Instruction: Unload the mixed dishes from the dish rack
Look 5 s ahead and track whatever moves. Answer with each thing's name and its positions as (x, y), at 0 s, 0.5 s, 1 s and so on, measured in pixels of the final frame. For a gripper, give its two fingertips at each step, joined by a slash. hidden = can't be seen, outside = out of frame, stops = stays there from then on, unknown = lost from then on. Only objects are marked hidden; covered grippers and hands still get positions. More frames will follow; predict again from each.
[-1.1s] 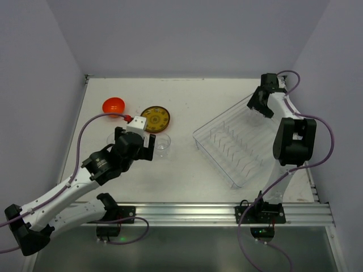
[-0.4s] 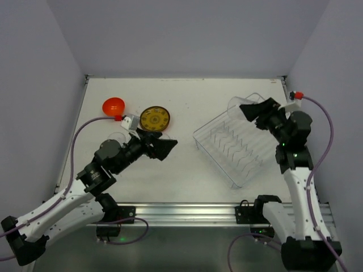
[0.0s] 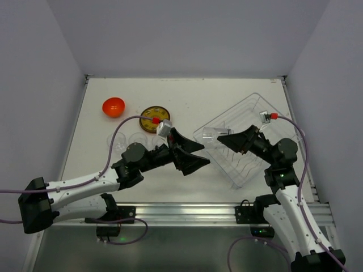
clear drinking glass: (217, 138) (218, 140) (222, 140) (220, 142) hidden hidden (162, 166) stops
robot's left gripper: (204, 146)/(210, 159) (216, 147)/(219, 161) (210, 142)/(215, 156) (218, 152)/(218, 152) (178, 158)/(178, 158) (168, 175)/(168, 175) (169, 173)/(170, 173) (160, 160)/(176, 173) (100, 124)/(124, 119) (76, 142)/(100, 137) (76, 143)/(100, 139)
robot's right gripper: (219, 138)/(220, 137) (221, 144)/(221, 141) (224, 143)/(226, 138) (221, 152)/(222, 142) (237, 138)/(253, 140) (234, 143)/(251, 145) (233, 145)/(249, 145) (233, 145)/(249, 145) (252, 128)/(274, 132) (271, 147)/(295, 148) (270, 153)/(294, 154)

